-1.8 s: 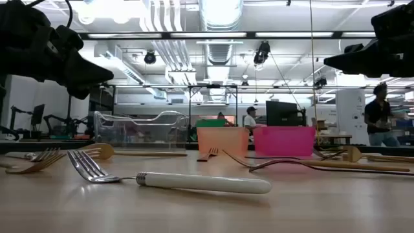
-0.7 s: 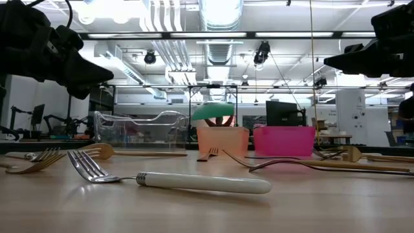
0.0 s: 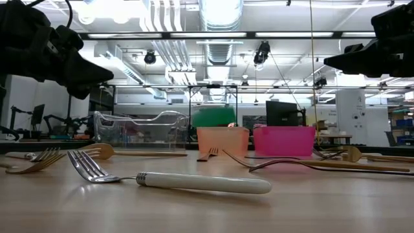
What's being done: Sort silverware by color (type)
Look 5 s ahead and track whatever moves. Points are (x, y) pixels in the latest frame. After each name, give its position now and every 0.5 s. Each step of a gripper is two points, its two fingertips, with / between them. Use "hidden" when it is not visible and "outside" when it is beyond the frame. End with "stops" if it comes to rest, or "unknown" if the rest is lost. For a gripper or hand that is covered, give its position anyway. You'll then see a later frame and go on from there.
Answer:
robot's left gripper: (112, 77)/(111, 76) (112, 77)/(111, 76) (112, 77)/(111, 76) (112, 77)/(111, 76) (114, 42)/(113, 40) (112, 28)/(112, 26) (110, 20)/(109, 19) (103, 3)/(102, 2) (114, 12)/(113, 11) (130, 4)/(130, 3) (161, 22)/(161, 21)
robot's right gripper: (326, 75)/(323, 75) (326, 75)/(323, 75) (326, 75)/(323, 75) (326, 75)/(323, 75) (321, 65)/(319, 68) (308, 66)/(308, 70) (300, 70)/(301, 73) (326, 77)/(327, 80) (338, 94)/(339, 96) (330, 113)/(332, 115) (383, 137)/(384, 138)

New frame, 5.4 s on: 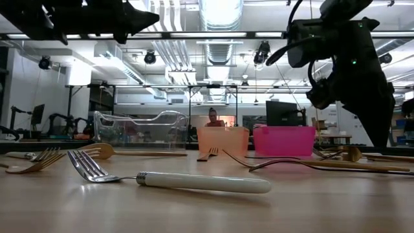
wooden fork: (371, 156) (371, 156) (371, 156) (371, 156) (371, 156) (373, 156) (357, 128) (263, 76) (199, 56) (174, 68) (162, 89)
robot's left gripper: (159, 19)/(159, 18) (159, 20)/(159, 19) (159, 21)/(159, 20) (159, 21)/(159, 21) (159, 22)/(159, 21) (159, 22)/(159, 21) (159, 22)/(159, 21) (158, 20)/(159, 19) (142, 5)/(142, 4) outside outside
robot's right gripper: (385, 148)/(386, 148) (374, 151)/(375, 149) (366, 155)/(368, 153) (367, 162)/(369, 161) (367, 168)/(368, 167) (364, 168)/(365, 168) (338, 131)/(338, 131) (244, 58)/(244, 58) (197, 34)/(197, 35) (172, 46)/(172, 46) (162, 72)/(162, 72)

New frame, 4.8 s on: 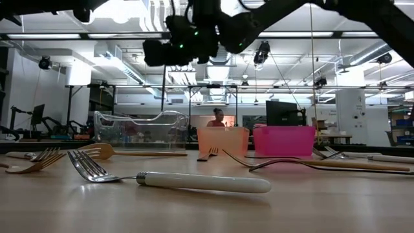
wooden fork: (164, 78) (162, 98) (163, 113) (165, 120) (167, 123) (168, 123) (168, 123) (167, 123) (163, 127) (155, 135) (147, 142)
robot's right gripper: (165, 61)/(166, 61) (157, 83)/(157, 83) (156, 94)/(156, 93) (157, 97)/(158, 97) (160, 101)/(160, 101) (161, 102)/(162, 102) (161, 103)/(162, 102) (159, 103)/(161, 102) (160, 106)/(161, 105) (154, 93)/(160, 91) (191, 59)/(193, 58)

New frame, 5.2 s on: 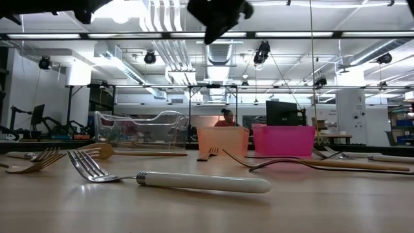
robot's left gripper: outside (159, 39)/(159, 39) (173, 66)/(173, 66) (164, 90)/(164, 90) (155, 120)/(155, 120) (153, 126)/(153, 126) (152, 127)/(152, 127) (151, 136)/(151, 136) (148, 143)/(147, 144) (151, 144)/(151, 144) (145, 144)/(145, 145)
robot's right gripper: (209, 45)/(212, 44) (226, 42)/(227, 42) (237, 32)/(238, 33) (242, 47)/(243, 48) (243, 54)/(244, 54) (243, 54)/(244, 54) (243, 54)/(244, 54) (243, 54)/(244, 54) (244, 56)/(245, 56) stops

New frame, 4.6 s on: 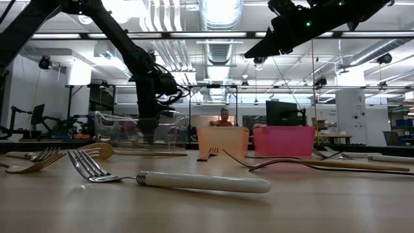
wooden fork: (144, 145) (139, 145) (136, 145) (136, 145) (136, 145) (132, 145) (129, 144) (126, 144) stops
clear plastic bin: (141, 131) (137, 131) (135, 131) (136, 131) (135, 131) (132, 131) stops
robot's left gripper: (151, 144)/(151, 145) (143, 143)/(143, 144) (146, 143)/(145, 143) (147, 144)/(147, 144) (143, 149)/(142, 150) (140, 148)/(140, 148) (138, 146)/(138, 146) (134, 145)/(133, 145) (136, 143)/(135, 143) (131, 132)/(131, 132) (116, 133)/(116, 133)

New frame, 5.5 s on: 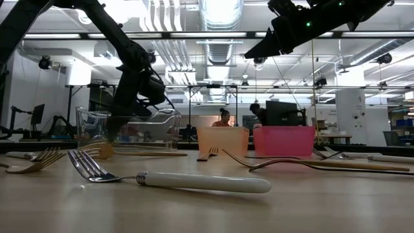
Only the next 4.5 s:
robot's left gripper: (110, 141)/(110, 142) (107, 147)/(107, 148) (123, 140)/(124, 141) (130, 131)/(131, 132) (132, 130)/(133, 131) (132, 129)/(134, 130) (145, 109)/(146, 109) (153, 97)/(155, 97) (157, 101)/(159, 101) (157, 101)/(159, 101)
robot's right gripper: (244, 57)/(245, 57) (243, 52)/(243, 53) (236, 21)/(237, 21) outside (221, 5)/(222, 5) (221, 5)/(222, 5) outside outside (221, 1)/(222, 2) (221, 2)/(222, 3)

